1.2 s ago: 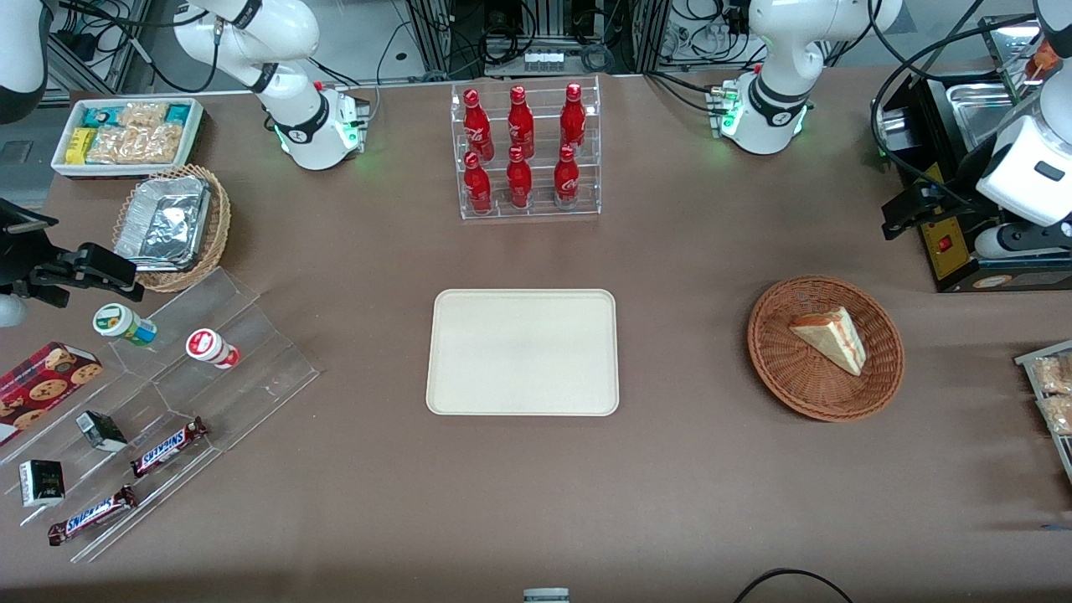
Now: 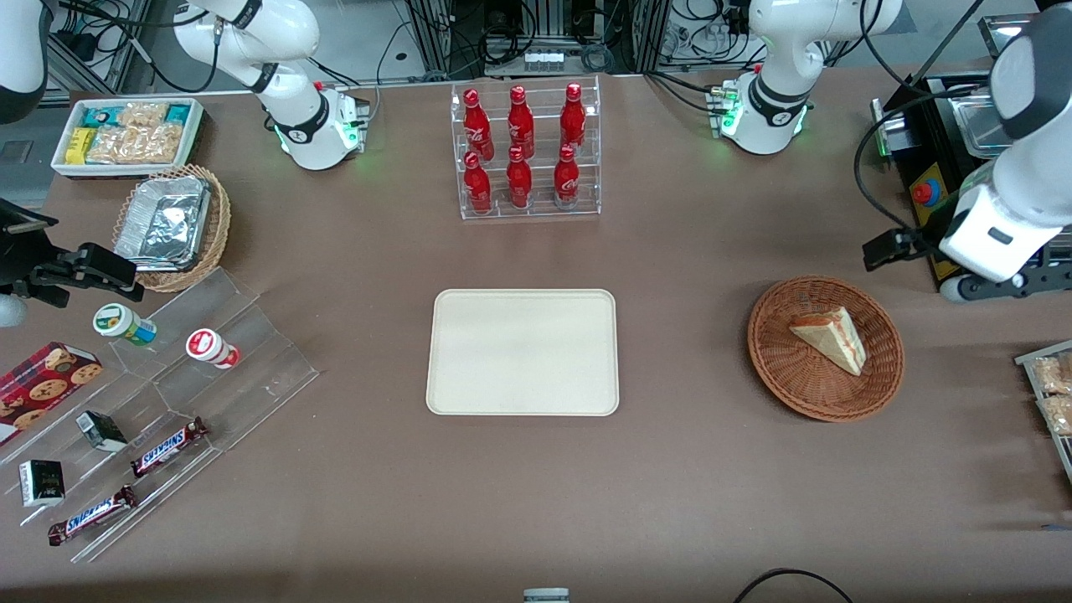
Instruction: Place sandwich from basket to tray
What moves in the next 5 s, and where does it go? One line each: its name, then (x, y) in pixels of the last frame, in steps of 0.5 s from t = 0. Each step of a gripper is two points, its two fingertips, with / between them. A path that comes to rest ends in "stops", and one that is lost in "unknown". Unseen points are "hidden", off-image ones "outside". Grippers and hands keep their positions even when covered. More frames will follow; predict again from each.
triangular sandwich: (833, 338) (833, 338) (833, 338) (833, 338) (833, 338) (833, 338) (818, 340) (780, 345) (734, 347) (657, 342) (580, 337)
gripper: (870, 264)/(933, 255) (839, 297)/(894, 288) (823, 318)/(865, 295) (828, 340)/(858, 310) (817, 345)/(844, 314) (819, 338)/(835, 320) (830, 332)/(846, 316) (809, 337)/(825, 325) (722, 336)/(741, 328) (627, 319)/(648, 316) (571, 315)/(591, 315)

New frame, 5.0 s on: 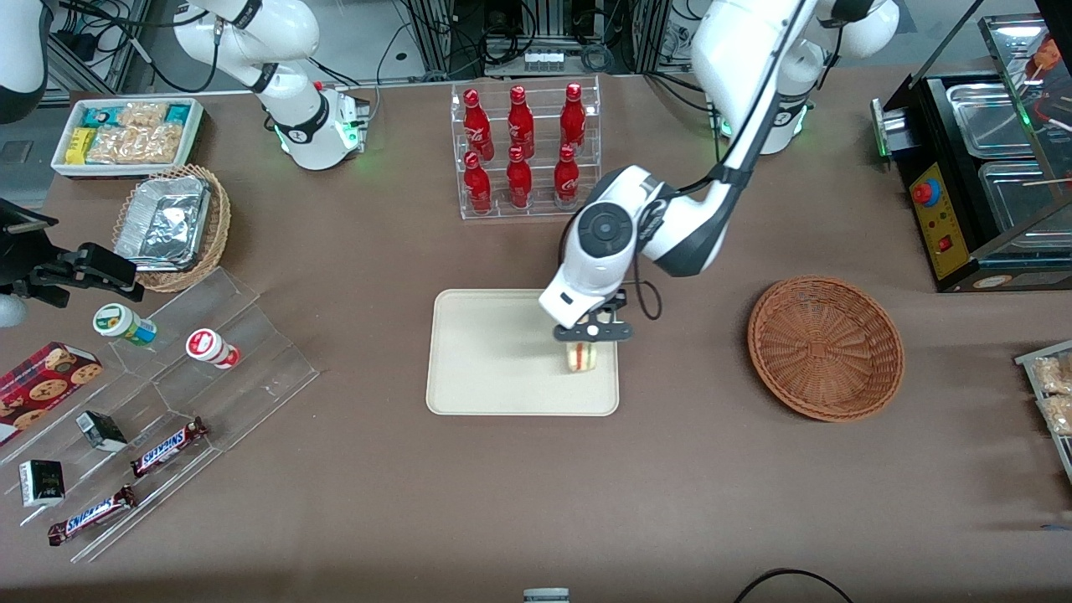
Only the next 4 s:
gripper: (571, 315)/(591, 315) (560, 322)/(580, 323) (559, 324)/(579, 325) (554, 325)/(581, 327) (561, 316)/(608, 315) (667, 307)/(721, 296) (790, 287)/(849, 276) (878, 255)/(941, 244) (897, 229)/(964, 221)

